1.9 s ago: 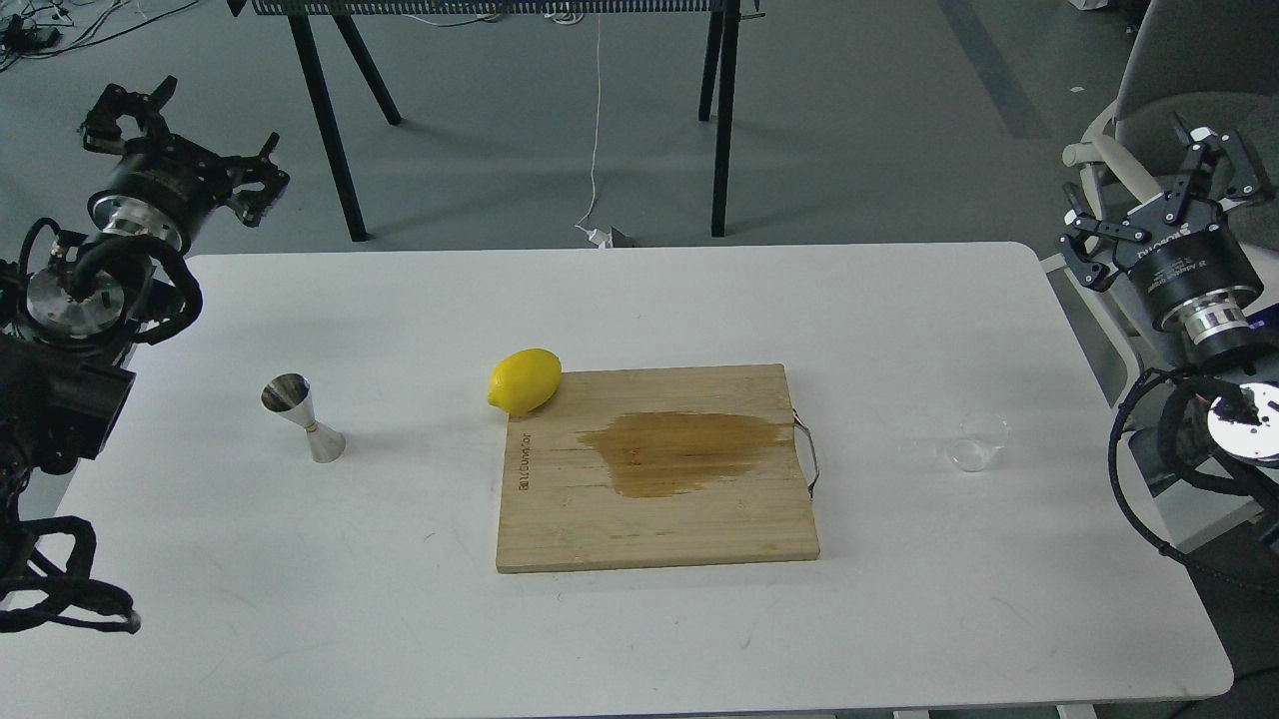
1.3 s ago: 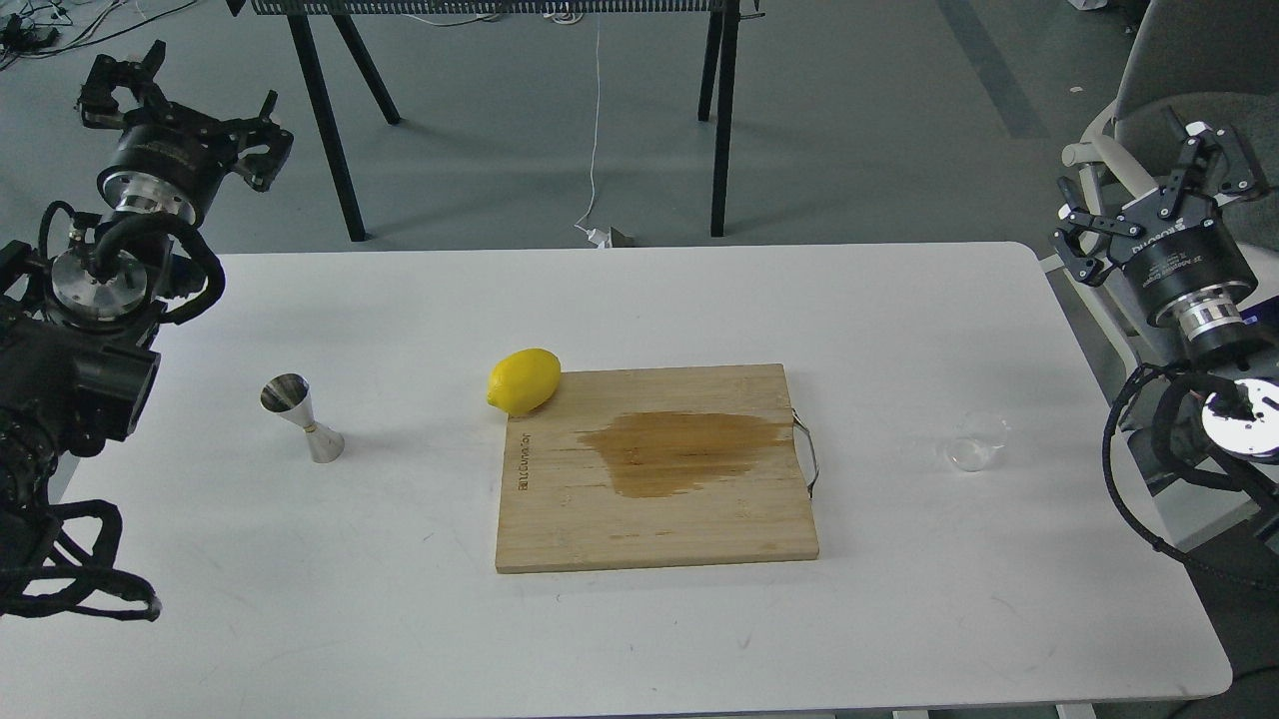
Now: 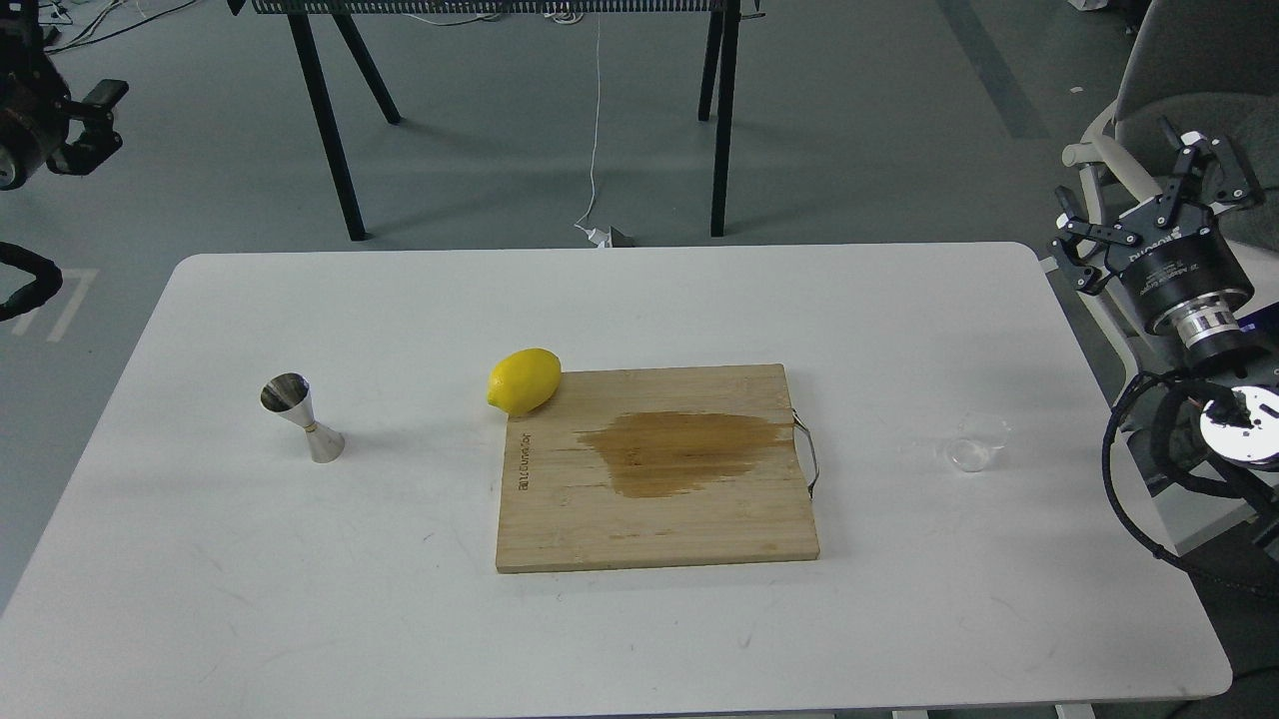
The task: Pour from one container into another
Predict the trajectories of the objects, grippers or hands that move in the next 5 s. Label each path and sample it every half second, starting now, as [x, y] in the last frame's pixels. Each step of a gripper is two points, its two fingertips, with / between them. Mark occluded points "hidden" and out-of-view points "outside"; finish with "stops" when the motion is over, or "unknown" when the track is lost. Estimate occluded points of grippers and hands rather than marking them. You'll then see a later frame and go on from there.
robot's left gripper: outside/[124, 83] [249, 1]/[251, 81] [324, 93]/[298, 153] [353, 140]/[304, 169] [292, 149]/[234, 167] [230, 213]/[161, 225] [258, 274]/[193, 285] [271, 330]/[209, 343] [289, 352]/[230, 365] [279, 388]/[220, 401] [292, 422]/[235, 436]
robot's right gripper: [1163, 122]/[1067, 186] [1160, 129]/[1066, 193] [1157, 149]/[1065, 211] [1156, 158]/[1065, 220] [1154, 175]/[1065, 236] [1137, 190]/[1051, 249] [1136, 192]/[1051, 251] [1137, 196]/[1051, 255] [1136, 198]/[1051, 256] stops

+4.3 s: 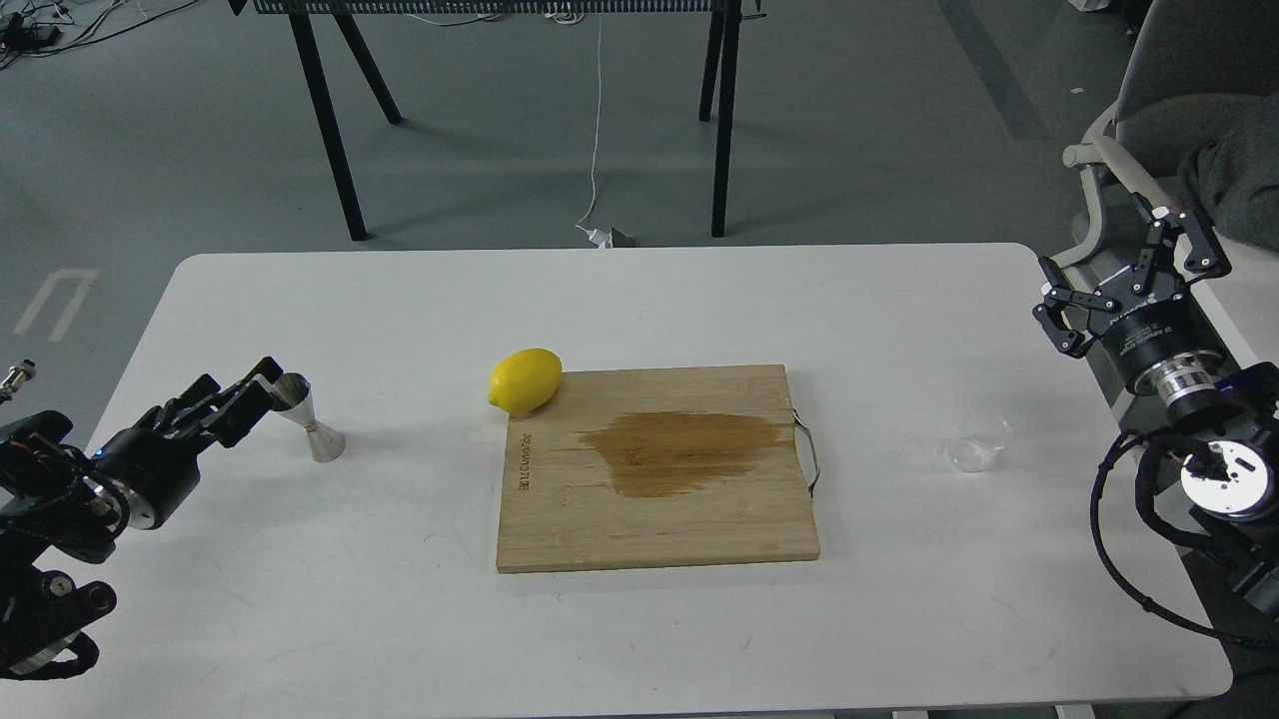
robot's left gripper: [280, 372]/[221, 386] [293, 409]/[236, 423] [299, 442]/[242, 456] [313, 442]/[257, 456] [331, 432]/[276, 447] [342, 427]/[287, 441] [349, 419]/[293, 432] [365, 418]/[308, 429] [364, 413]/[306, 424] stops

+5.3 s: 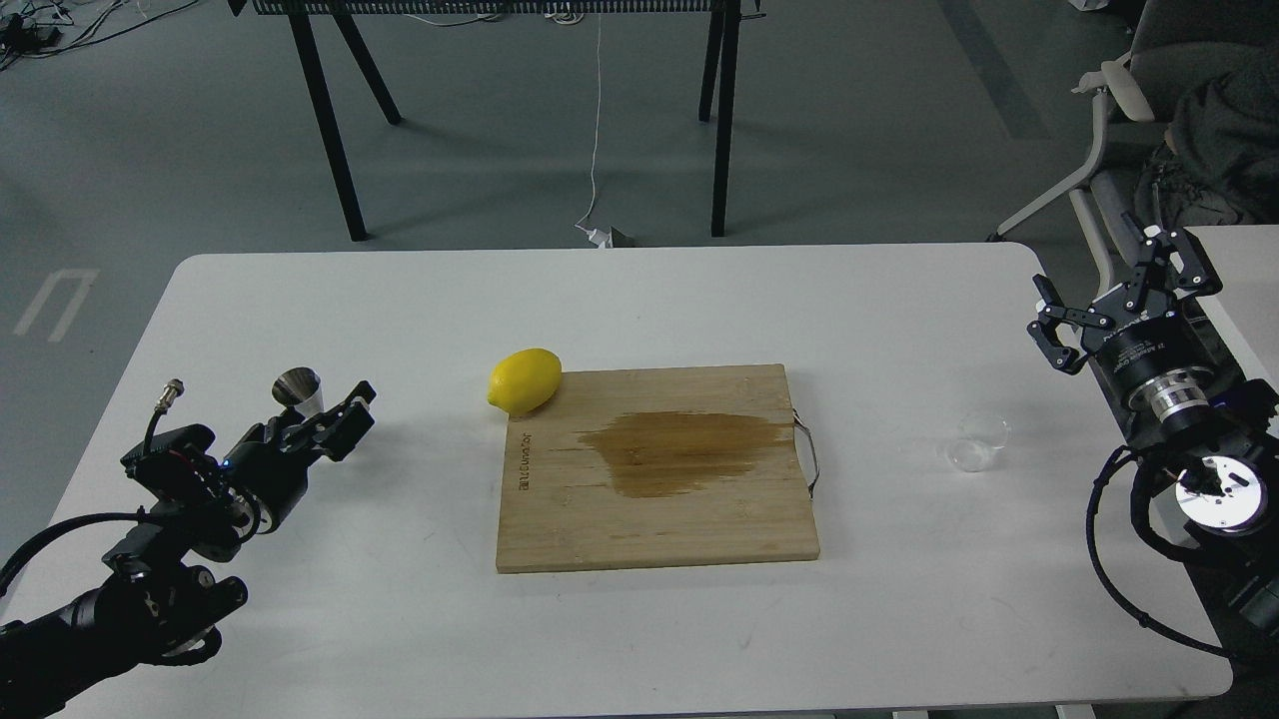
steel jigger: [314, 409] [314, 409] [314, 409] [315, 409] [319, 407] [315, 400] [309, 349] [331, 253] [479, 159] [587, 193] [663, 267]
robot's left gripper: [374, 396]/[316, 407] [375, 394]/[322, 403] [368, 390]/[325, 398] [363, 390]/[334, 395] [356, 399]/[338, 402] [353, 397]/[337, 400] [349, 346]/[333, 348] [360, 226]/[344, 227] [543, 151]/[526, 148] [658, 170]/[641, 164] [705, 266]/[690, 255]
robot's right gripper: [1128, 217]/[1045, 274] [1129, 219]/[1046, 276] [1128, 221]/[1045, 277] [1127, 221]/[1044, 278] [1127, 223]/[1044, 279] [1128, 222]/[1045, 279] [1130, 224]/[1047, 281] [1138, 227]/[1054, 283] [1146, 224]/[1062, 280] [1144, 238]/[1063, 292] [1156, 241]/[1074, 295]

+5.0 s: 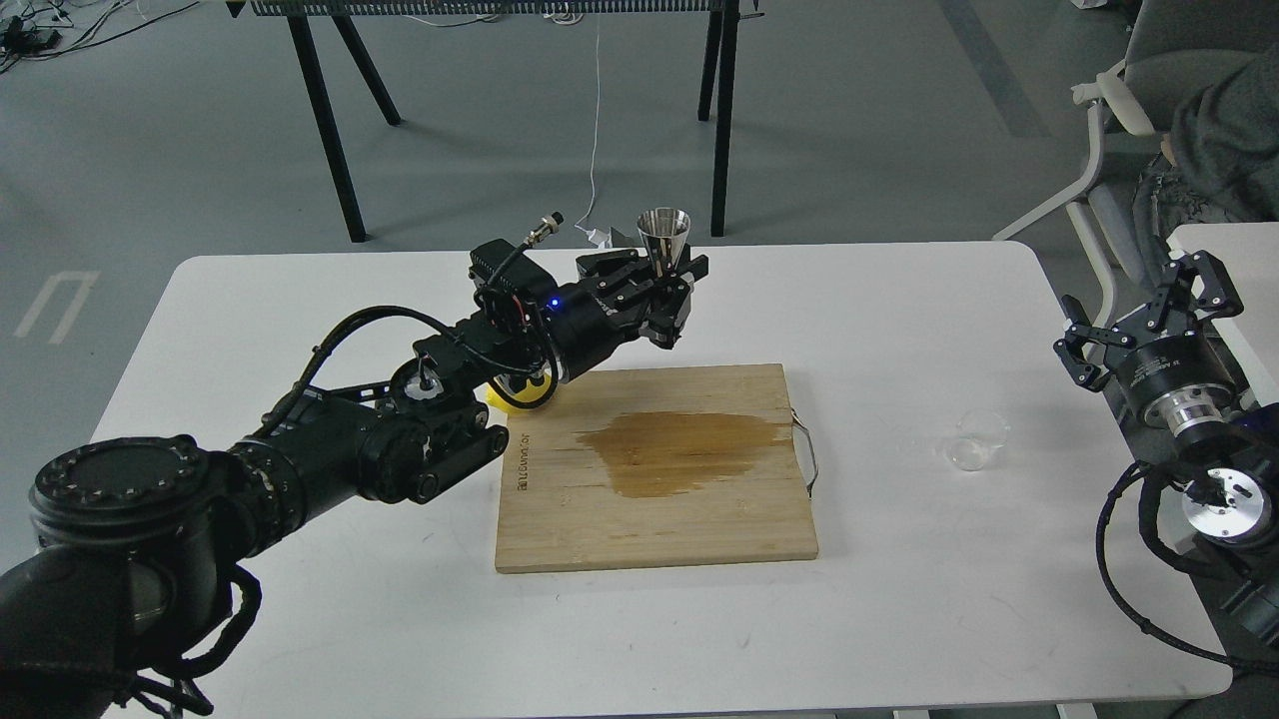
steel jigger: [665, 272] [673, 353] [666, 401] [662, 419] [661, 429] [660, 440] [665, 451] stops
robot's left gripper: [706, 269]/[691, 258] [719, 357]/[705, 347] [711, 405]/[697, 395] [712, 416]/[690, 402] [710, 423]/[682, 405] [713, 439]/[667, 408] [709, 459]/[659, 426] [709, 465]/[659, 432] [708, 477]/[657, 444] stops
robot's right gripper: [1156, 241]/[1074, 295] [1150, 243]/[1069, 297] [1148, 244]/[1067, 298] [1135, 248]/[1056, 301] stops

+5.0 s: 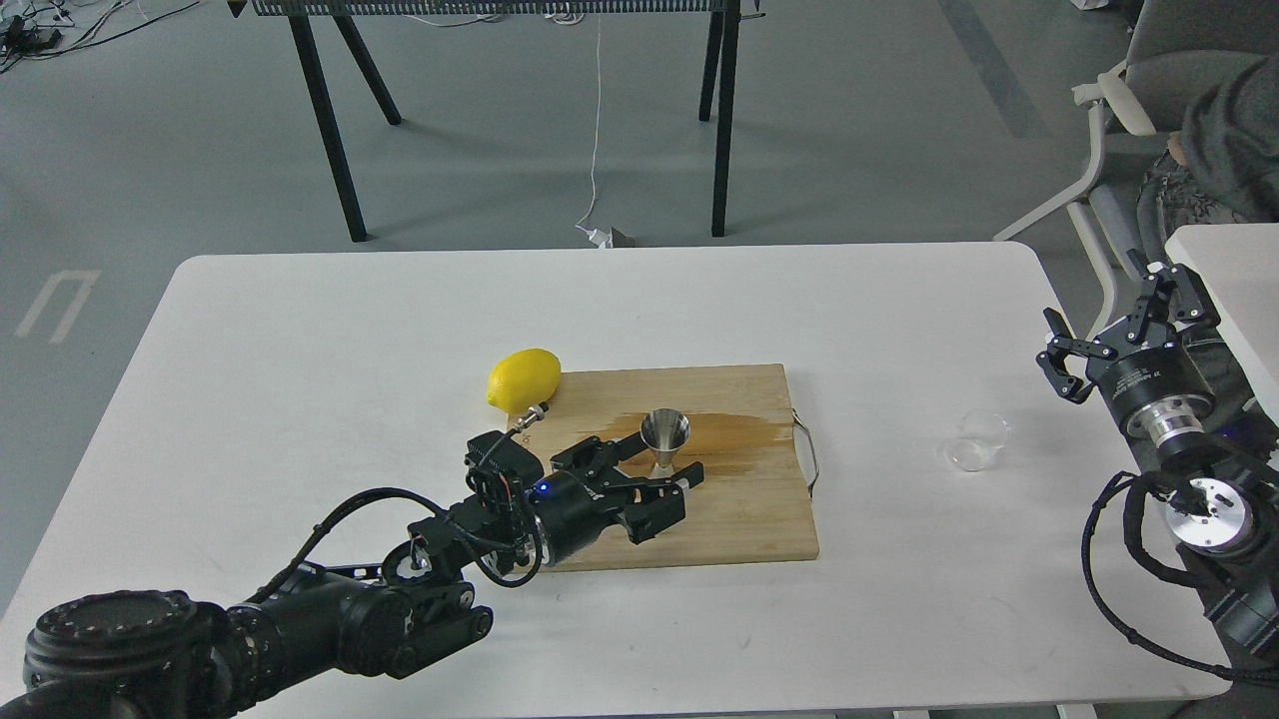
robot's left gripper: [706, 480]/[656, 447] [681, 478]/[631, 447] [655, 481]/[606, 450] [600, 447]/[552, 422] [492, 305]/[447, 310] [380, 236]/[367, 287] [174, 119]/[228, 198] [152, 129]/[208, 208] [87, 105]/[155, 183] [119, 115]/[191, 190] [120, 122]/[190, 197]
robot's right gripper: [1134, 255]/[1055, 308] [1133, 255]/[1054, 308] [1134, 255]/[1055, 309] [1133, 256]/[1054, 309] [1133, 249]/[1054, 303] [1117, 248]/[1039, 301] [1084, 205]/[1006, 266] [1149, 227]/[1049, 273] [1111, 341]/[1018, 376] [1099, 415]/[1010, 445] [1056, 444]/[973, 470]

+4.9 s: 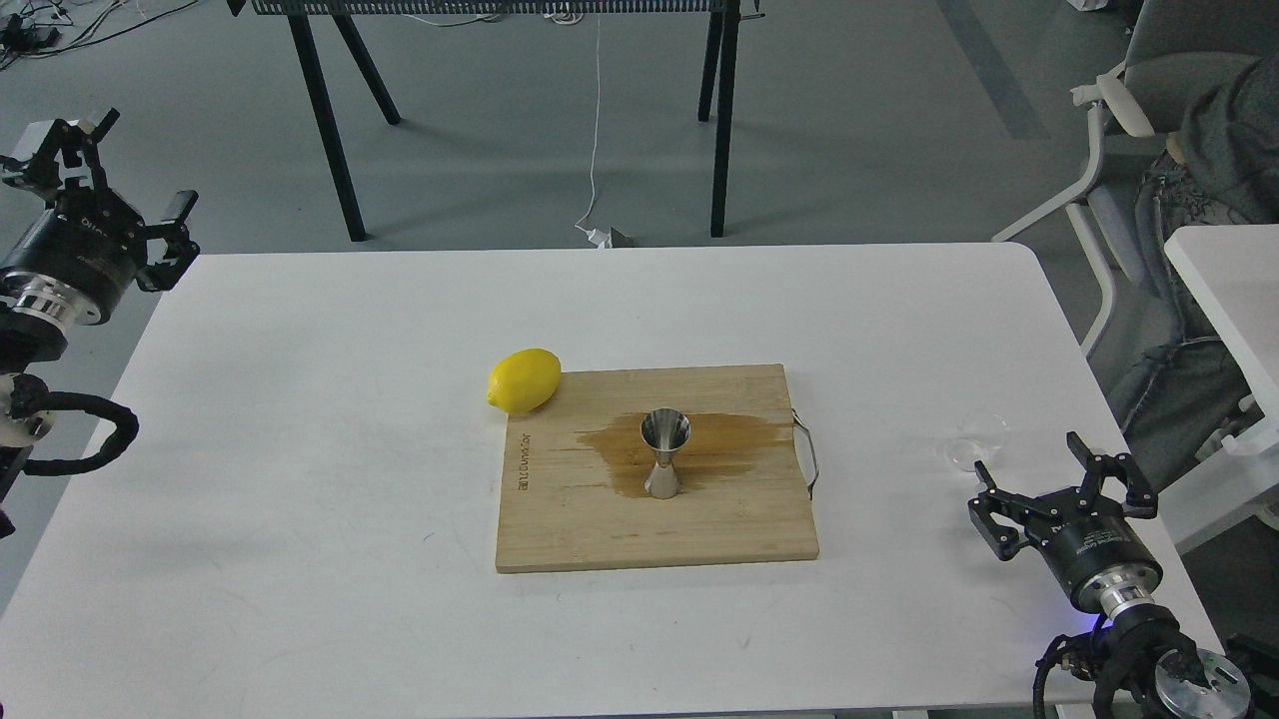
robot's left gripper: [120, 121]/[190, 196] [115, 127]/[185, 201] [116, 131]/[185, 205] [115, 135]/[184, 208] [114, 134]/[184, 208] [114, 140]/[183, 213] [116, 152]/[184, 224] stops
robot's right gripper: [1066, 440]/[981, 465] [1020, 444]/[940, 468] [1027, 441]/[947, 464] [1050, 438]/[969, 459] [1033, 428]/[954, 448] [1033, 435]/[956, 453] [1022, 423]/[949, 441] [1022, 429]/[951, 446] [1015, 431]/[955, 445] [1007, 431]/[953, 445] [1002, 432]/[956, 444]

